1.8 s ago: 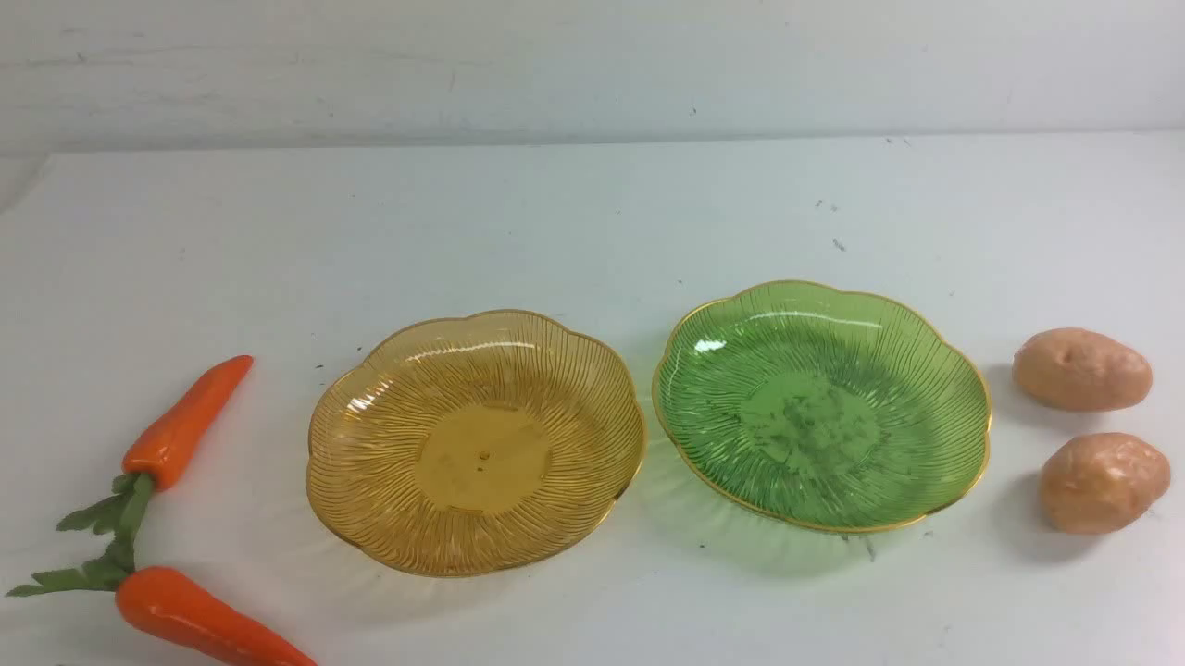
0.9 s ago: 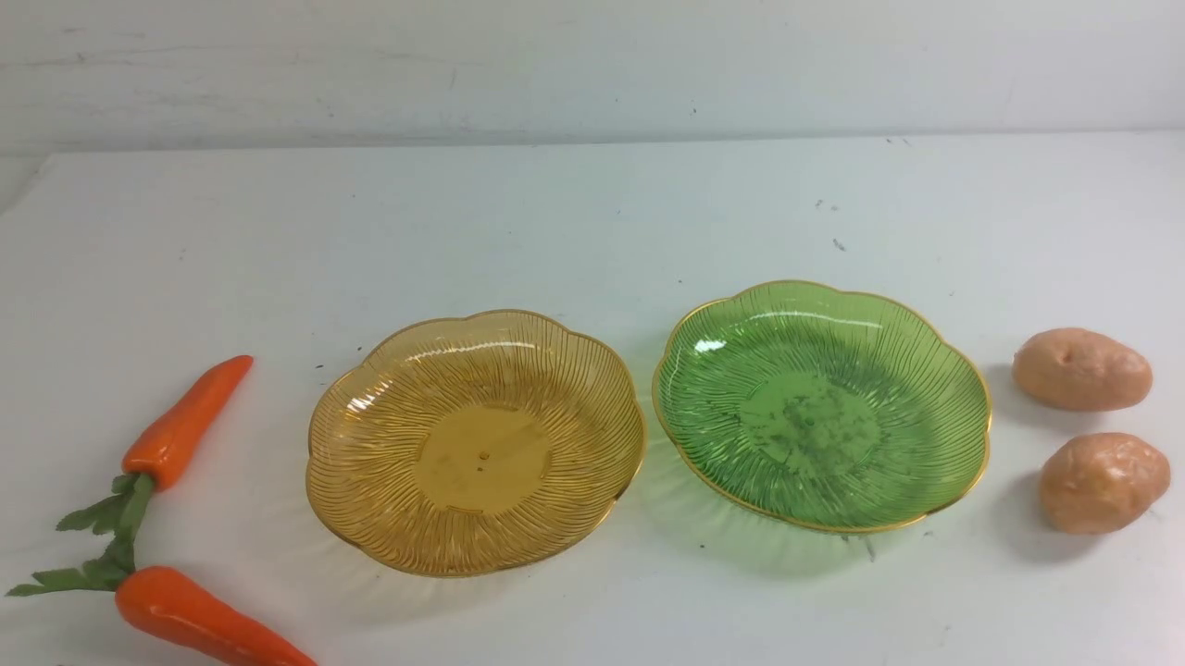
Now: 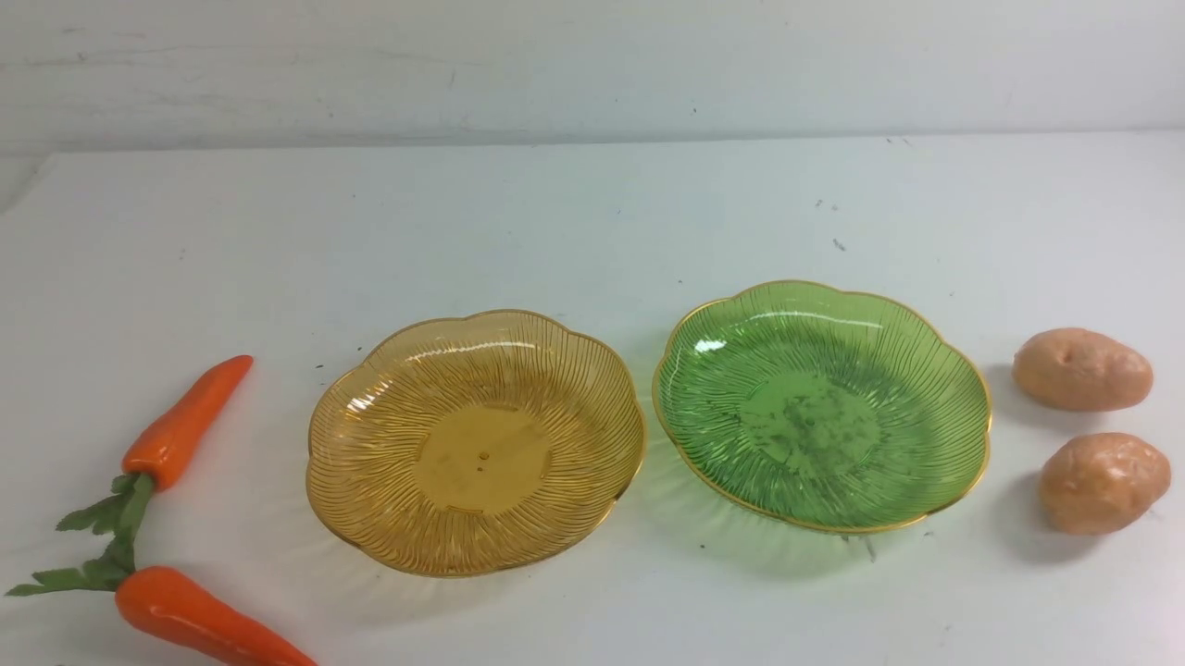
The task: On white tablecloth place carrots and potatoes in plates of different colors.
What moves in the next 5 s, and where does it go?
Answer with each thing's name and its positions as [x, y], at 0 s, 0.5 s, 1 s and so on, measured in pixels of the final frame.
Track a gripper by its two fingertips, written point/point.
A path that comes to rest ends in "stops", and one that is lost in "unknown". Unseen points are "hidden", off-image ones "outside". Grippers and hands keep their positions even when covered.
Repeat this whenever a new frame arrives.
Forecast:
round brown potato: [1104, 483] [1104, 483] [1104, 483] [1104, 483] [1110, 486] [1101, 427] [997, 356] [881, 387] [894, 387] [892, 391] [873, 404]
robot's right gripper: outside outside [1140, 494]/[1150, 498] [1109, 442]/outside [1078, 486]/outside [1099, 417]/outside [890, 353]/[975, 357] [843, 387]/[928, 377] [854, 396]/[942, 385] [845, 405]/[926, 396] [823, 426]/[920, 418]

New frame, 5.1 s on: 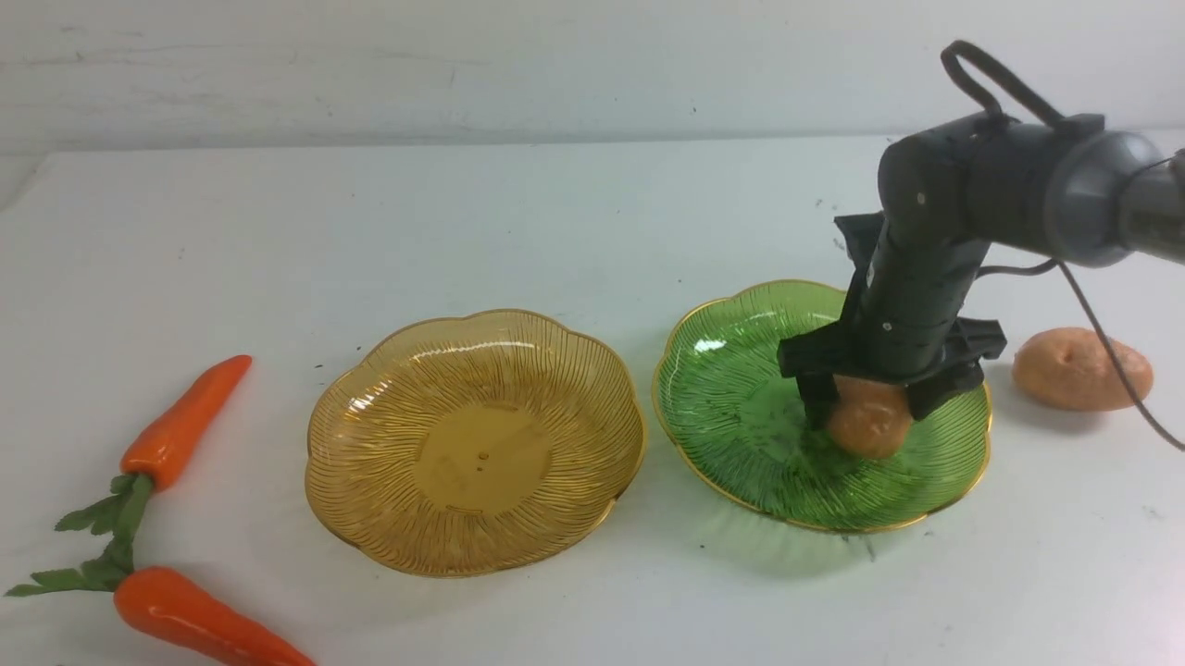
round brown potato: [868, 407] [864, 406] [861, 406] [859, 406] [857, 407] [857, 407] [861, 409] [869, 415] [879, 420] [895, 420] [898, 420]
oval brown potato: [1081, 370] [1081, 370] [1081, 370] [1081, 370] [1081, 369] [1073, 325] [1011, 281] [877, 331] [768, 375] [754, 392] [769, 399]
robot's right gripper: [823, 427]/[921, 419] [914, 283]/[949, 279] [1126, 292]/[1161, 296] [1050, 350]/[1139, 330] [1040, 379]/[1122, 360] [1064, 368]/[1147, 357] [868, 270]/[941, 282] [764, 332]/[848, 332] [777, 251]/[868, 254] [1117, 246]/[1118, 245] outside

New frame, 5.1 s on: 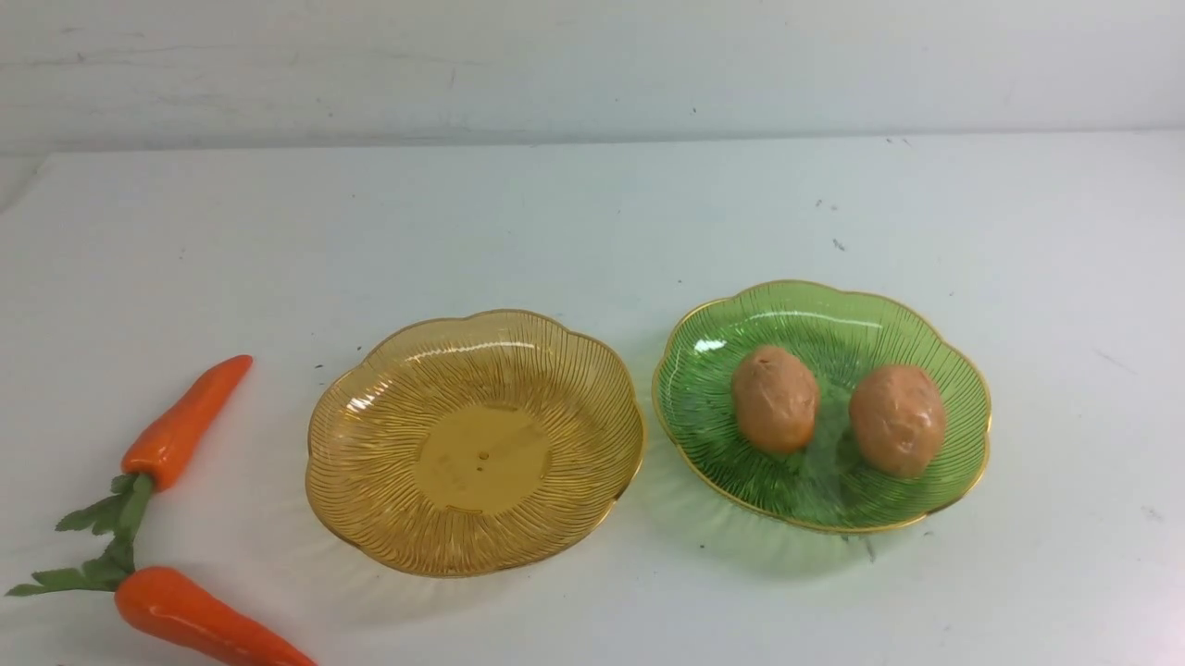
orange carrot with green leaves: [180, 614] [180, 614] [180, 614] [180, 614] [180, 614] [186, 608] [225, 553] [364, 394] [485, 431] stops
orange carrot with green leaves: [167, 448] [167, 448] [167, 448] [167, 448] [167, 448] [168, 441] [180, 427] [220, 424] [231, 426] stops
robot's left gripper: outside outside outside [288, 607]/[288, 607] [173, 656]/[191, 648] [147, 662]/[241, 615] [152, 524]/[196, 513] [402, 396]/[448, 395] [431, 355]/[513, 361] [133, 356]/[138, 356] [159, 375]/[202, 365]

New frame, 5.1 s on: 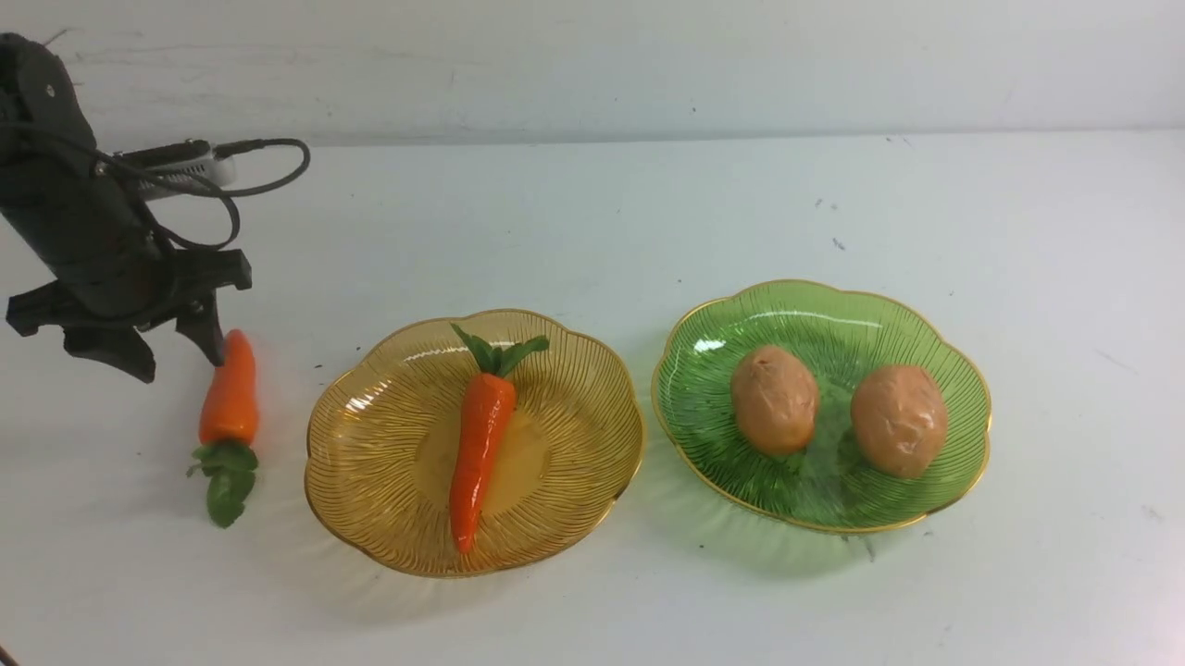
orange carrot with green leaves: [231, 426] [277, 428] [338, 432] [400, 436] [420, 443] stops
robot's left gripper: [158, 369]/[214, 356] [212, 453]/[256, 441] [297, 350]/[337, 345] [389, 411]/[470, 416] [406, 370]/[417, 371] [411, 371]/[412, 371] [410, 371]/[411, 371] [410, 365]/[411, 366] [365, 273]/[367, 274] [151, 306]/[153, 307] outside

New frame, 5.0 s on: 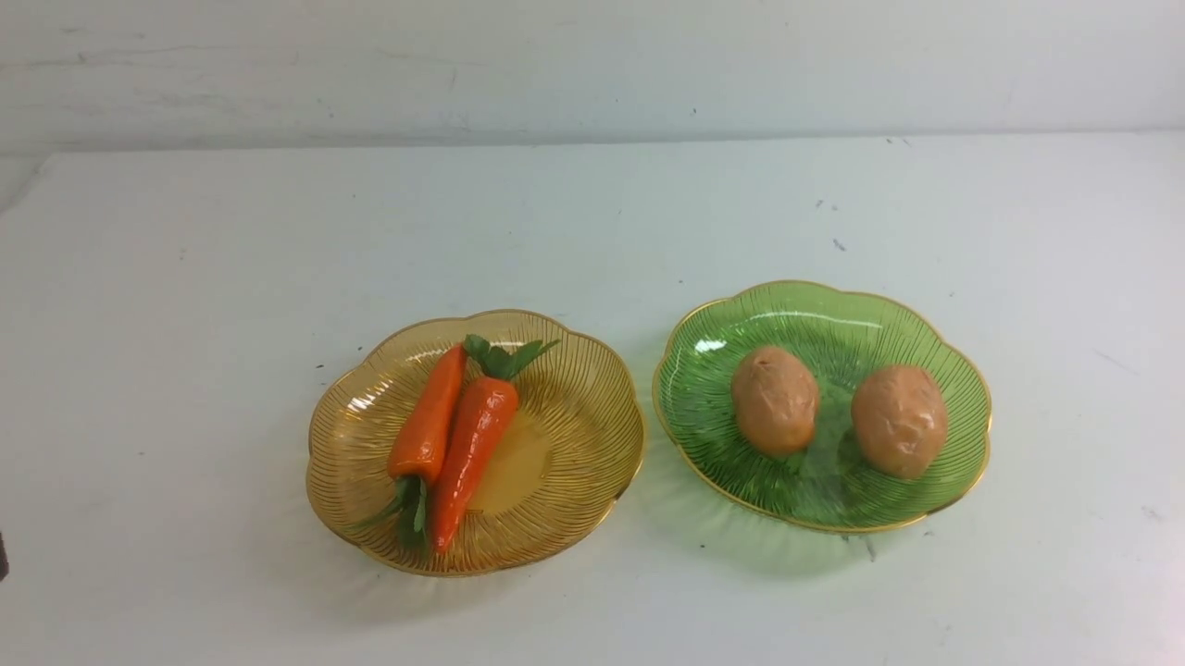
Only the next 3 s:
robot's left gripper: outside outside/[0, 648] [90, 662]/[92, 662] outside stops

